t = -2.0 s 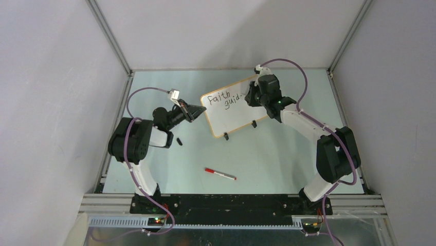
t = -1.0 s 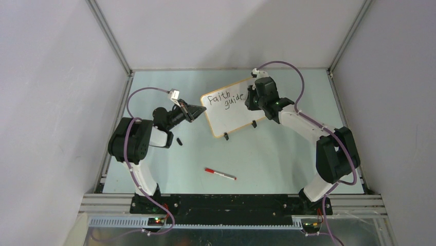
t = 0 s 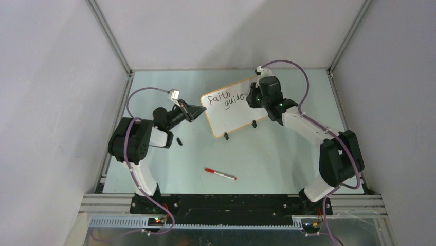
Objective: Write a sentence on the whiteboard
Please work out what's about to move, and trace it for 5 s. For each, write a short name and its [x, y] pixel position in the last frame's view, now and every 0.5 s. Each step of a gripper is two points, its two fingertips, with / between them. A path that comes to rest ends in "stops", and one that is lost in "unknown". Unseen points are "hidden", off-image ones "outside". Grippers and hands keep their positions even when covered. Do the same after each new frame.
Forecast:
black-ink marker: [250, 99] [254, 80] [256, 83] [257, 94] [253, 98] stops
robot's right gripper: [248, 98]/[249, 98] [252, 78]/[253, 78] [257, 86]/[258, 86] [256, 94]/[257, 94] [252, 97]/[253, 97] stops

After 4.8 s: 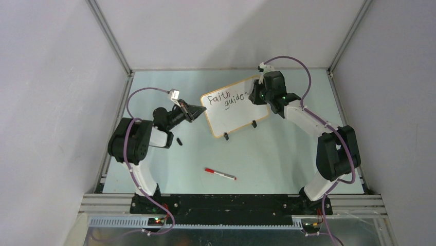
robot's left gripper: [205, 107]/[205, 107] [205, 107]/[205, 107] [205, 107]/[205, 107] [205, 107]/[205, 107] [205, 107]/[205, 107] [201, 111]/[207, 113] [194, 112]/[205, 115] [176, 117]/[191, 118] [157, 129]/[174, 123] [179, 108]/[196, 108] [180, 93]/[195, 93]

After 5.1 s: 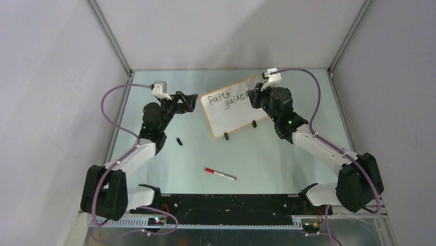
black-ink marker: [250, 94] [250, 94] [249, 94] [248, 94] [246, 98] [245, 102] [245, 104] [245, 108] stops
robot's left gripper: [181, 94]/[196, 94] [192, 110]/[203, 112] [201, 103]/[207, 105] [205, 104]/[208, 105] [207, 105]/[207, 105] stops
robot's right gripper: [249, 91]/[250, 91] [249, 91]/[250, 90] [248, 91]/[249, 91] [247, 92]/[248, 91] [241, 99]/[242, 98] [244, 101]/[245, 101] [245, 104]/[246, 104] [244, 109]/[245, 109] stops

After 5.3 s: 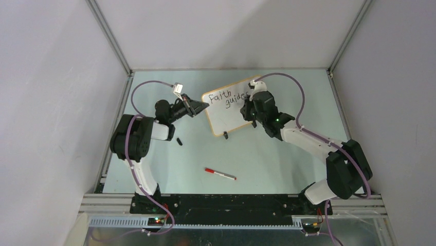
robot's right gripper: [242, 110]/[243, 110] [242, 109]/[243, 109] [247, 103]/[248, 103] [248, 101]/[250, 101] [240, 109]/[241, 109] [239, 112]/[240, 111] [239, 112]/[240, 111] [239, 114]/[240, 114] [240, 112]/[241, 112] stops

